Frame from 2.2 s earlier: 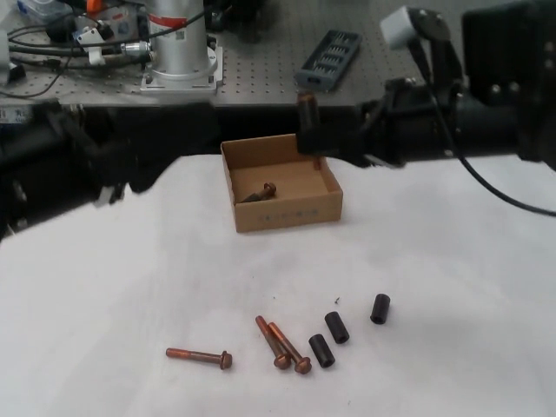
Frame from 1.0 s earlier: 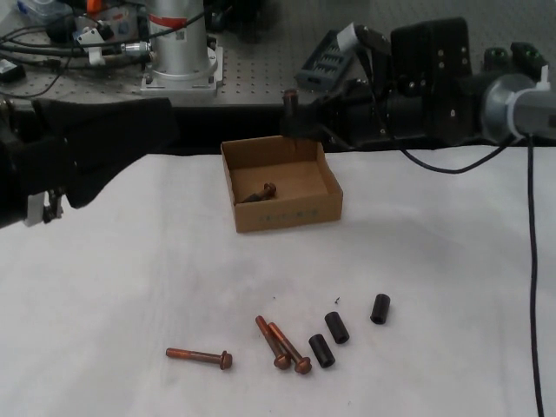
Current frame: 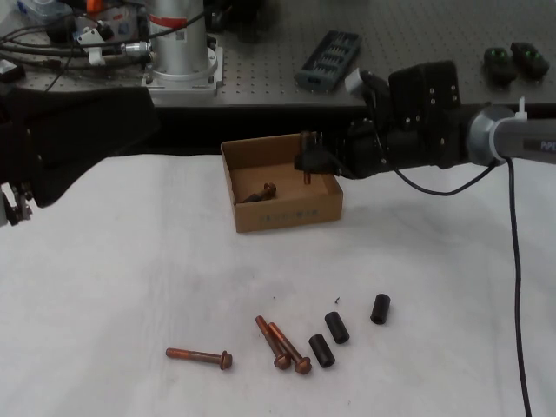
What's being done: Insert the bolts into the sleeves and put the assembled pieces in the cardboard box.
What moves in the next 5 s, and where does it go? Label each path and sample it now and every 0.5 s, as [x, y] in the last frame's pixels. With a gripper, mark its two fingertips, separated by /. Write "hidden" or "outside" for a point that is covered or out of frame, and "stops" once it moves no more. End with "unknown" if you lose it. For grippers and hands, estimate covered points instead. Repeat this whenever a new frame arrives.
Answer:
bolt with black sleeve: [307, 156] [284, 176] [275, 183] stops
robot's left gripper: [111, 116]/[129, 107] [111, 117]/[129, 108] [113, 130]/[132, 121] [110, 191]/[137, 194] [81, 253]/[116, 257] [57, 269]/[91, 300] [110, 338]/[122, 380] [156, 349]/[159, 390] [184, 334]/[183, 367] [183, 360]/[178, 392] [197, 327]/[194, 356]
robot's right gripper: [302, 160]/[307, 162] [292, 129]/[307, 138] [296, 114]/[308, 122] [334, 89]/[351, 91] [296, 191]/[310, 188] [258, 286]/[271, 280] [276, 220]/[290, 215] [308, 200]/[322, 194] [333, 195]/[346, 187] [336, 199]/[348, 190] [336, 199]/[348, 190]

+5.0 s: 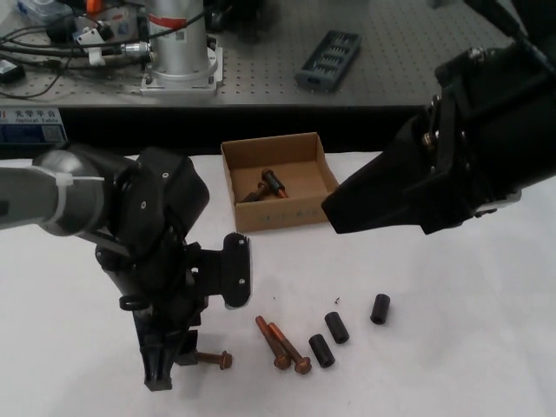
copper bolt: [200, 357] [200, 357] [197, 363] [189, 371] [253, 351] [317, 331] [381, 311] stops
black sleeve: [381, 309] [381, 309] [381, 309] [381, 309] [385, 308] [390, 308] [395, 307] [395, 307] [395, 307] hidden hidden
robot's left gripper: [197, 327]/[194, 356] [210, 345]/[208, 374] [219, 365]/[221, 391] [216, 368]/[219, 384] [271, 368]/[286, 368] [342, 275]/[355, 259] [352, 276]/[377, 243] [262, 212]/[283, 185] [191, 269]/[213, 253] [182, 246]/[209, 227] [175, 226]/[200, 207]
robot's right gripper: [336, 199]/[348, 190] [336, 198]/[348, 189] [341, 208]/[353, 199] [340, 206]/[353, 197] [334, 194]/[346, 185] [346, 172]/[359, 163] [373, 169]/[388, 160] [417, 225]/[431, 221] [383, 286]/[397, 285] [378, 321]/[391, 320] [383, 311]/[396, 310]

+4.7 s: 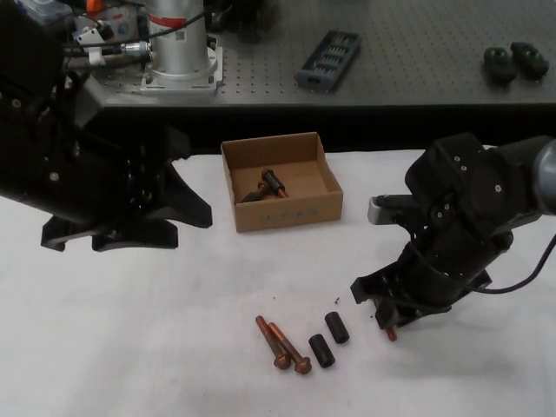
copper bolt: [381, 311] [383, 310] [385, 310] [394, 290] [426, 194] [456, 131] [482, 117] [504, 106] [508, 103] [510, 106] [511, 113]
robot's left gripper: [178, 235]/[204, 216] [173, 226]/[199, 206] [166, 220]/[192, 199] [159, 237]/[186, 218] [234, 296]/[256, 268] [309, 383]/[332, 357] [316, 363]/[337, 343] [306, 357]/[329, 342] [311, 350]/[333, 336] [308, 362]/[331, 349] [328, 376]/[350, 362]
robot's right gripper: [387, 320]/[400, 318] [380, 313]/[393, 312] [390, 314]/[398, 313] [386, 307]/[390, 307] [409, 187]/[414, 187] [474, 112]/[479, 112] [498, 102]/[503, 102] [506, 102]/[512, 101] [508, 101]/[514, 100] [508, 101]/[514, 100] [510, 109]/[515, 108]

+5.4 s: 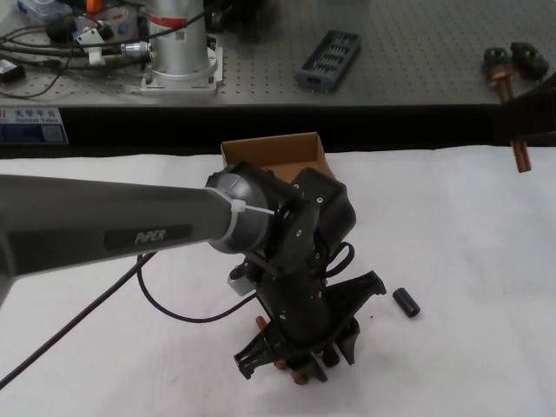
copper bolt: [513, 118] [531, 109] [554, 74] [554, 76] [504, 63] [432, 45] [402, 45] [371, 89] [321, 195] [311, 235] [310, 247]
black sleeve: [327, 351] [322, 351] [318, 351] hidden hidden [351, 191] [362, 196] [342, 229] [288, 323] [292, 347] [301, 354]
robot's left gripper: [327, 376]/[349, 362] [322, 372]/[339, 362] [317, 370]/[332, 365] [337, 269]/[352, 270] [340, 234]/[356, 237] [343, 224]/[357, 229] [362, 210]/[375, 215] [346, 238]/[358, 242] [289, 333]/[298, 338] [285, 373]/[295, 378] [301, 379]/[309, 385]
robot's right gripper: [511, 116]/[517, 116] [550, 92]/[554, 92] outside outside [528, 99]/[533, 98] [427, 44]/[431, 44] [403, 32]/[406, 32] [376, 75]/[378, 76] [312, 195]/[314, 194] [310, 253]/[313, 253] [308, 244]/[310, 243]

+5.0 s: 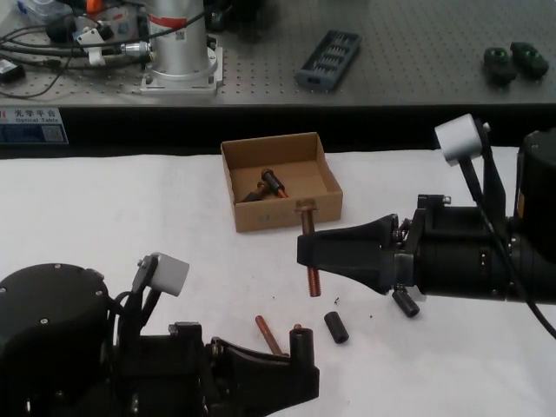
copper bolt: [310, 247] [307, 254] [305, 263] [312, 264] [319, 264] [322, 259] [323, 250] [323, 231] [314, 220] [289, 206] [275, 168]
black sleeve: [301, 354] [302, 353] [321, 335] [324, 330] [327, 324] [328, 311] [325, 289] [320, 263] [314, 216] [289, 199] [276, 160]
robot's left gripper: [301, 379]/[309, 385] [300, 374]/[308, 382] [319, 355]/[327, 363] [325, 357]/[332, 366] [324, 338]/[332, 348] [324, 326]/[332, 333] [322, 308]/[331, 314] [321, 296]/[331, 301] [313, 232]/[324, 238] [275, 214]/[285, 216] [279, 189]/[288, 190]
robot's right gripper: [308, 244]/[310, 243] [305, 250]/[307, 249] [301, 259]/[303, 257] [318, 256]/[319, 254] [318, 260]/[319, 258] [318, 255]/[320, 253] [318, 252]/[320, 250] [316, 243]/[325, 232] [367, 188]/[380, 178] [405, 198]/[413, 193] [465, 191]/[473, 185]

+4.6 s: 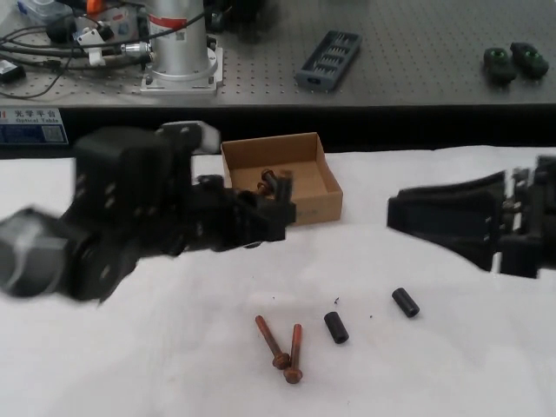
copper bolt: [283, 203] [273, 159] [261, 175] [263, 164] [264, 176] [265, 188] [265, 195] stops
black sleeve: [283, 196] [274, 151] [261, 169] [263, 160] [263, 173] [263, 186] [263, 194] stops
robot's left gripper: [280, 215]/[291, 217] [275, 173]/[285, 174] [257, 185]/[266, 185] [258, 173]/[268, 174] [253, 189]/[267, 190] [255, 169]/[278, 165] [226, 112]/[250, 111] [138, 17]/[164, 20] [123, 268]/[139, 286] [163, 223]/[169, 250] [227, 296]/[223, 323]
robot's right gripper: [419, 186]/[427, 180] [476, 193]/[484, 187] [480, 214]/[490, 208] [482, 213]/[488, 209] [482, 213]/[488, 209] [482, 214]/[488, 211] [430, 234]/[439, 235] [384, 228]/[397, 230] [320, 292]/[335, 290] [373, 294]/[390, 286] [428, 290]/[444, 279]

